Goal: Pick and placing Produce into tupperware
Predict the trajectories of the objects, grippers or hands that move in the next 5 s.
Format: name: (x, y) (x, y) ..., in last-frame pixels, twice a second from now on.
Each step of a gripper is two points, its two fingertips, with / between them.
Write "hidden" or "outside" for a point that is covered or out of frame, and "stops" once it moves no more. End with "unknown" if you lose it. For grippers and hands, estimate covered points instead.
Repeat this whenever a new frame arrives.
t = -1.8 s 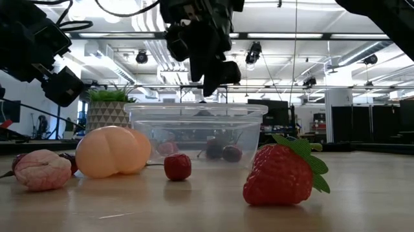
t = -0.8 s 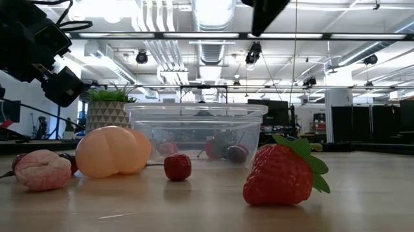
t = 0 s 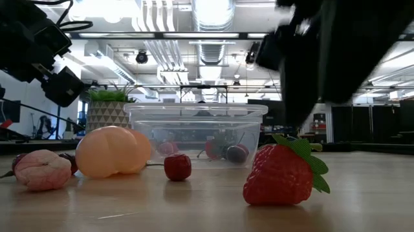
large red strawberry: (283, 172) (259, 169) (253, 172) (252, 175) (251, 173) (250, 172) (233, 166) (205, 158) (178, 149) (175, 149) (179, 150)
robot's right gripper: (315, 105)/(285, 123) (304, 164)/(272, 158) (293, 171)/(263, 162) (255, 166)/(239, 158) (254, 186)/(243, 174) (250, 184)/(247, 176) (211, 116)/(216, 120) (183, 87)/(193, 91) (180, 103)/(196, 111) (197, 67)/(207, 82) (186, 121)/(215, 136)

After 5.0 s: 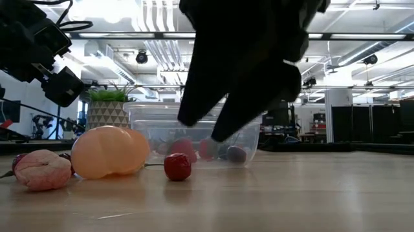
large red strawberry: (179, 150) (179, 149) (176, 140) (182, 149) stops
red cherry: (177, 167) (177, 167) (175, 166) (163, 167) stops
robot's right gripper: (186, 121)/(215, 136) (180, 156)/(207, 158) (148, 137)/(186, 152) (141, 96)/(179, 117) (199, 73)/(215, 81) (156, 94)/(205, 104) (143, 129)/(198, 135) (138, 153)/(185, 153) (138, 155)/(188, 154) (142, 168)/(192, 166) (142, 169)/(188, 168)

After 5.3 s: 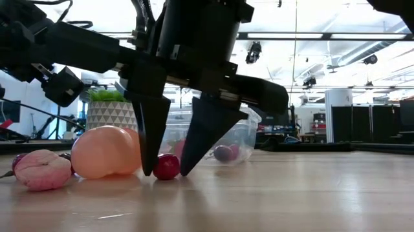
red cherry: (166, 166) (163, 148) (179, 61) (186, 88) (186, 138) hidden hidden hidden hidden hidden hidden
robot's right gripper: (151, 170)/(183, 170) (153, 153)/(171, 155) (156, 51)/(171, 58) (181, 74)/(194, 77) (129, 44)/(163, 61) (92, 46)/(145, 74) (85, 84)/(147, 103) (90, 133)/(147, 137) (70, 135)/(138, 143) (72, 149)/(140, 153) (72, 140)/(138, 147)

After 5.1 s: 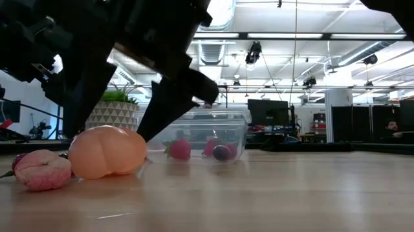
pale orange lobed fruit: (107, 152) (107, 152) (92, 152) (95, 151) (103, 151) (106, 151) (107, 151) (107, 151) (106, 150) (101, 150) (100, 151)
robot's right gripper: (74, 134)/(138, 142) (90, 110)/(152, 124) (68, 130)/(138, 142) (79, 142)/(143, 148) (82, 141)/(142, 146) (85, 143)/(144, 148) (86, 143)/(146, 149) (85, 139)/(145, 146) (95, 139)/(136, 145) (86, 127)/(132, 136) (84, 142)/(137, 150)

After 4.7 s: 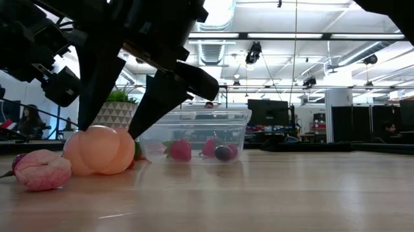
pale orange lobed fruit: (99, 151) (100, 151) (108, 150) (103, 116) (115, 103) (155, 123) (195, 142) stops
robot's right gripper: (88, 128)/(131, 137) (80, 141)/(140, 150) (87, 141)/(139, 149) (80, 121)/(123, 131) (132, 67)/(164, 77) (175, 85)/(205, 86) (170, 86)/(205, 88) (165, 81)/(204, 86) (162, 80)/(202, 87) (159, 79)/(200, 86) (159, 79)/(199, 86)

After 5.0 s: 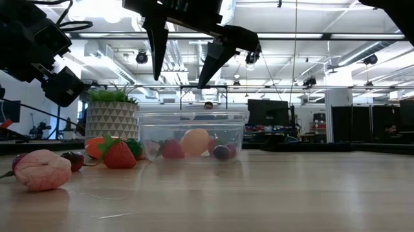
robot's left gripper: (71, 91)/(45, 69) (71, 91)/(45, 69) (71, 91)/(45, 69) (71, 91)/(45, 69) (71, 91)/(45, 69) (71, 91)/(45, 69) (71, 91)/(45, 69) (71, 91)/(45, 69) (73, 85)/(48, 62) (84, 53)/(57, 26) (88, 49)/(63, 22)
robot's right gripper: (159, 79)/(199, 86) (161, 89)/(197, 93) (144, 91)/(172, 99) (146, 91)/(178, 100) (131, 68)/(176, 86) (132, 50)/(185, 74) outside/(199, 5) outside outside outside outside

